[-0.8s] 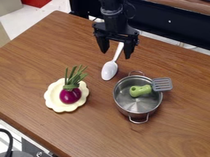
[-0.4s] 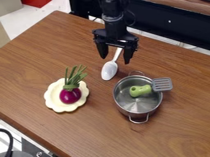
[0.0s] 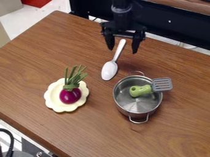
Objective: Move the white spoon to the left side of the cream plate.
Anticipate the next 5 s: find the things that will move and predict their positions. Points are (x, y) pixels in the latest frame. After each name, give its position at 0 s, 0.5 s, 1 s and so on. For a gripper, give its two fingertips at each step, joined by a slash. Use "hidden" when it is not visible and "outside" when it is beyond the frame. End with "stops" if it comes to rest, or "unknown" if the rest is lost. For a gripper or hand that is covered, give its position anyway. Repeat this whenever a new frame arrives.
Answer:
white spoon: (113, 61) (113, 61) (113, 61) (113, 61) (113, 61) (112, 61) (111, 61) (112, 53) (91, 42) (64, 44) (52, 58)
black robot gripper: (111, 50)/(134, 54) (111, 54)/(134, 58) (112, 54)/(133, 59) (110, 57)/(131, 61) (109, 58)/(127, 60) (110, 57)/(121, 58) (111, 57)/(116, 57) (111, 50)/(117, 50) (91, 38)/(96, 39) (68, 39)/(72, 40) (56, 53)/(61, 55)

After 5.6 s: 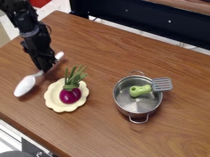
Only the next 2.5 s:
white spoon: (37, 75) (45, 79) (48, 79) stops
black robot gripper: (42, 70)/(46, 72) (47, 72)/(54, 74) (44, 66)/(61, 70) (46, 56)/(67, 60) (61, 50)/(83, 56) (73, 45)/(96, 52)

